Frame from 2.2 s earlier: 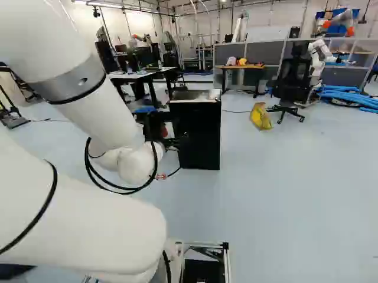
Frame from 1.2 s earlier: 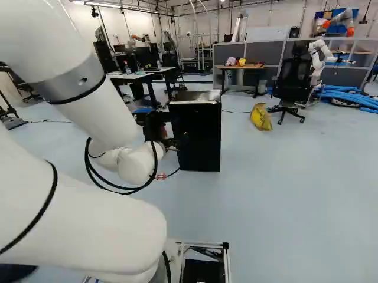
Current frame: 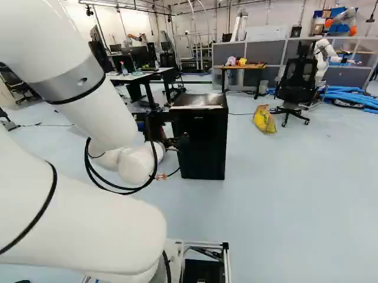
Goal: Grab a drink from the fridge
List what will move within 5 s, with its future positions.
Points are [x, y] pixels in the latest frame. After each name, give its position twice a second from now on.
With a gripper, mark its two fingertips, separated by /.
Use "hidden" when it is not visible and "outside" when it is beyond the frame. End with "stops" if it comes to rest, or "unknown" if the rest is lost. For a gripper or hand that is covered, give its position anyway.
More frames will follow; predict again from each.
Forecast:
black mini fridge door: [200, 143] [204, 146] [205, 150] [204, 153] [205, 156] [209, 160] stops

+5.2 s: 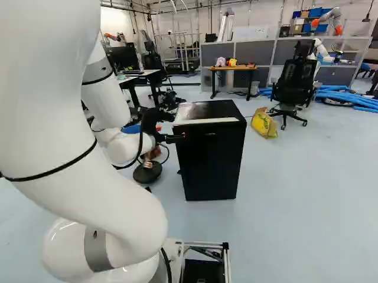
black gripper with orange fingertips: [162, 128]/[185, 135] [165, 131]/[188, 139] [168, 135]/[188, 142] [168, 136]/[188, 143] [167, 132]/[187, 138] [168, 130]/[187, 137] [168, 129]/[187, 137] [170, 128]/[187, 137] [172, 127]/[188, 137] [172, 127]/[188, 138] [170, 126]/[185, 138]

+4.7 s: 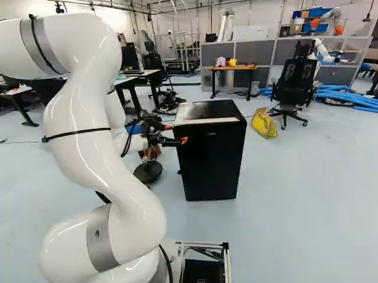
black gripper with orange fingertips: [172, 127]/[188, 138] [168, 126]/[183, 137] [169, 126]/[183, 138] [170, 126]/[184, 138] [172, 126]/[185, 139] [173, 126]/[186, 139] [175, 127]/[187, 140] [175, 130]/[187, 144] [174, 133]/[187, 147] [174, 137]/[186, 152] [175, 139]/[187, 154]

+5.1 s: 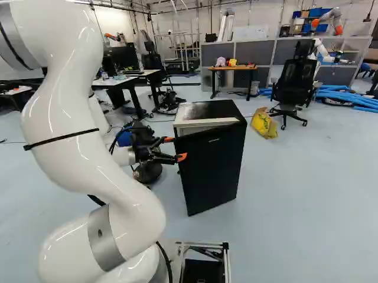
black mini fridge door: [211, 167] [212, 170] [214, 172] [216, 175] [220, 177] [224, 179] [229, 181] [233, 183] [240, 184] [247, 185] [253, 185]
black gripper with orange fingertips: [175, 139]/[187, 154] [180, 143]/[191, 161] [185, 148]/[195, 167] [190, 152]/[199, 173] [201, 157]/[205, 182] [212, 162]/[210, 192] [223, 164]/[216, 194] [234, 163]/[223, 193] [244, 163]/[229, 192] [253, 162]/[237, 189] [262, 160]/[244, 187]

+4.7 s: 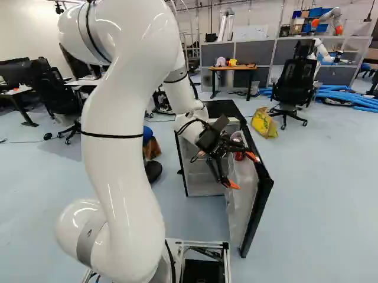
black mini fridge door: [249, 185] [255, 186] [261, 186] [266, 186] [270, 185] stops
black gripper with orange fingertips: [257, 162]/[240, 188] [265, 160]/[247, 186] [272, 158]/[254, 184] [280, 157]/[260, 182] [289, 155]/[268, 179] [292, 151]/[273, 177] [287, 145]/[278, 173] [275, 138]/[276, 166] [259, 135]/[269, 160] [241, 136]/[262, 158] [230, 139]/[251, 158]

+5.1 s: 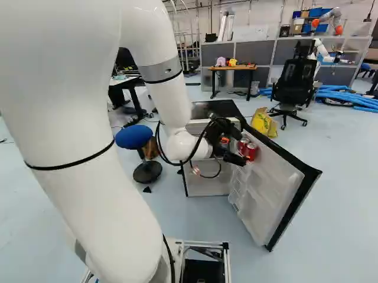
black gripper with orange fingertips: [228, 140]/[249, 158] [220, 141]/[243, 157] [218, 143]/[241, 159] [220, 145]/[243, 162] [221, 146]/[245, 165] [225, 145]/[247, 163] [228, 144]/[250, 161] [231, 143]/[251, 160] [233, 144]/[250, 159] [234, 145]/[249, 158] [235, 146]/[248, 157]

